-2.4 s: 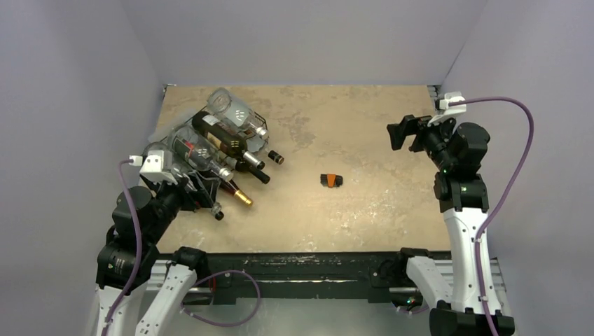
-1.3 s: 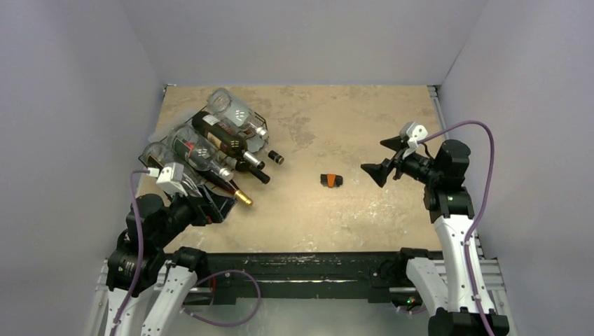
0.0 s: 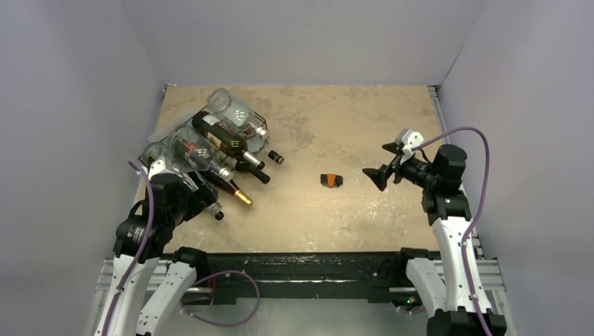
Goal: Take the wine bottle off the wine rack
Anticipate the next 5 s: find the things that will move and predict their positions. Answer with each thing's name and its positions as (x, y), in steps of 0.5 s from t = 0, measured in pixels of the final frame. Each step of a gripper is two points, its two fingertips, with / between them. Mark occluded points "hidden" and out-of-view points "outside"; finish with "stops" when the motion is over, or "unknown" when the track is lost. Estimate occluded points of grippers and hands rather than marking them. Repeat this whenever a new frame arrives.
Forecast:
robot's left gripper: (191, 207)/(216, 190) (188, 209)/(212, 190) (191, 205)/(213, 186) (195, 203)/(213, 186) (195, 199)/(209, 186) (195, 198)/(207, 186) (196, 198)/(205, 187) (196, 202)/(206, 192) (186, 205)/(197, 194) (182, 203)/(193, 193) (187, 199)/(199, 191)

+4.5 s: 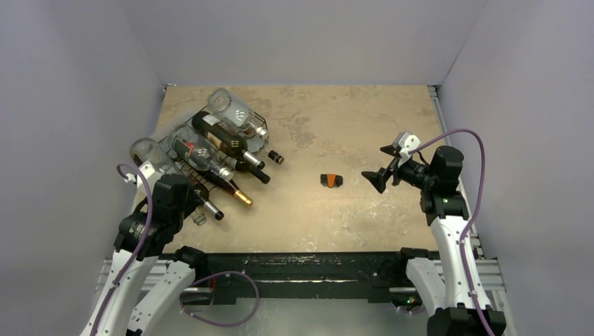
clear glass wine bottle: (165, 177) (173, 173) (188, 168) (212, 158) (254, 154) (292, 154) (306, 170) (315, 185) (325, 195) (333, 202) (334, 204)
robot's left gripper: (182, 203)/(193, 193) (188, 199)/(200, 190) (199, 195)/(211, 188) (216, 186)/(228, 180) (248, 179)/(261, 177) (286, 181)/(299, 182) (299, 197)/(311, 197) (307, 211)/(319, 209) (315, 222)/(328, 218) (323, 227)/(335, 223) (327, 228)/(340, 224)
robot's right gripper: (362, 171)/(380, 149) (362, 171)/(380, 148) (362, 171)/(380, 148) (362, 171)/(380, 148) (362, 171)/(380, 148) (362, 174)/(379, 149) (358, 195)/(367, 165) (357, 206)/(357, 173) (343, 210)/(339, 178) (334, 221)/(328, 190) (331, 222)/(325, 192)

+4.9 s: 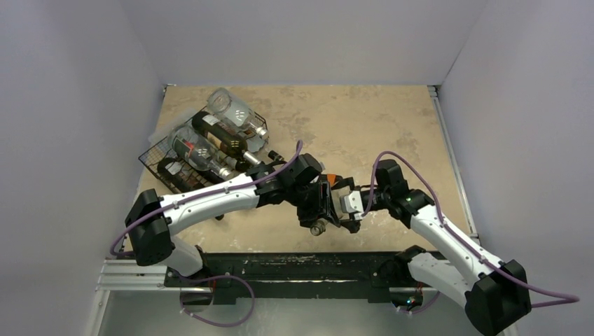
clear glass wine bottle: (334, 204) (334, 205) (335, 206) (336, 207) (336, 208) (336, 209) (336, 209) (336, 209) (335, 209) (328, 208) (320, 205)
robot's left gripper: (327, 228)/(339, 225) (328, 229)/(341, 224) (329, 232)/(342, 227) (325, 227)/(344, 223) (315, 216)/(334, 221) (298, 196)/(310, 217) (307, 210)/(317, 245) (324, 195)/(338, 224) (331, 203)/(336, 212) (332, 197)/(337, 207) (325, 190)/(329, 199)
robot's right gripper: (331, 222)/(325, 192) (330, 221)/(324, 194) (331, 225)/(324, 199) (330, 226)/(323, 200) (331, 227)/(324, 200) (331, 227)/(324, 199) (331, 224)/(324, 197) (331, 224)/(325, 197) (331, 224)/(325, 197) (332, 223)/(327, 193) (341, 211)/(338, 180)

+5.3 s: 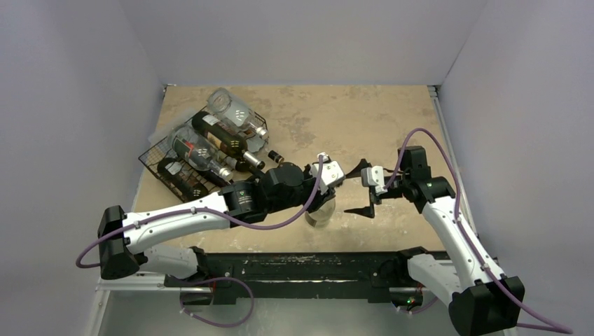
clear glass wine bottle: (320, 203) (318, 203) (318, 203) (318, 203) (318, 203) (318, 204) (323, 200) (335, 174) (345, 119) (322, 102) (300, 96)
robot's left gripper: (330, 185)/(335, 194) (326, 179)/(341, 206) (312, 167)/(332, 192) (278, 176)/(299, 197) (253, 193)/(274, 207) (250, 198)/(272, 210) (247, 167)/(274, 184) (253, 145)/(278, 164) (247, 142)/(272, 163) (244, 142)/(270, 162) (241, 141)/(268, 161)
robot's right gripper: (344, 210)/(342, 178) (345, 210)/(342, 178) (344, 205)/(342, 173) (333, 206)/(329, 173) (322, 202)/(317, 174) (316, 196)/(313, 180) (319, 192)/(317, 181) (339, 157)/(339, 146) (345, 89)/(351, 82) (319, 66)/(326, 60) (293, 68)/(300, 63)

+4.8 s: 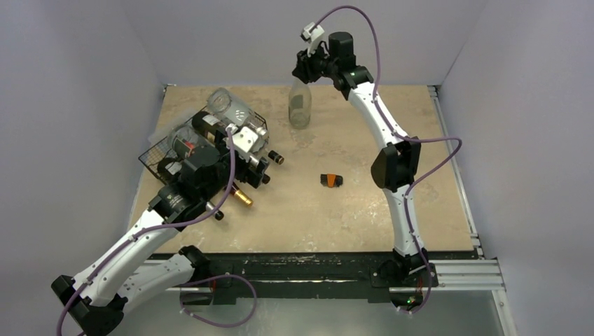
robot's left gripper: (242, 142)/(268, 162) (241, 141)/(267, 161) (241, 141)/(267, 161) (240, 141)/(267, 161) (238, 140)/(265, 161) (242, 142)/(268, 163) (246, 144)/(271, 166) (244, 159)/(268, 179) (229, 170)/(258, 173) (203, 184)/(230, 165) (206, 174)/(228, 156)
robot's right gripper: (294, 71)/(301, 65) (295, 66)/(302, 61) (293, 66)/(302, 58) (292, 58)/(313, 39) (308, 85)/(327, 61) (346, 142)/(362, 116) (357, 170)/(374, 147) (360, 169)/(378, 144) stops

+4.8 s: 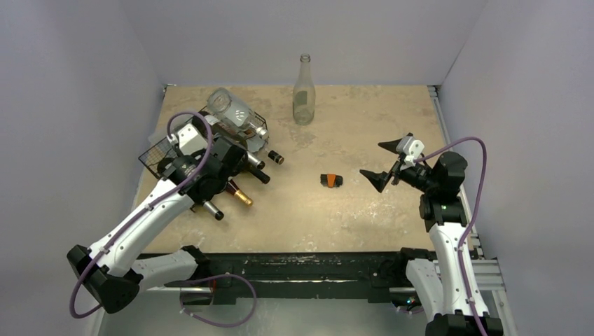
robot's left gripper: (204, 178)/(228, 159) (205, 173)/(227, 157) (210, 176)/(226, 162) (211, 176)/(223, 164) (213, 173)/(222, 164) (214, 173)/(220, 166) (207, 171)/(213, 164) (201, 170)/(208, 163) (198, 171)/(206, 165) stops

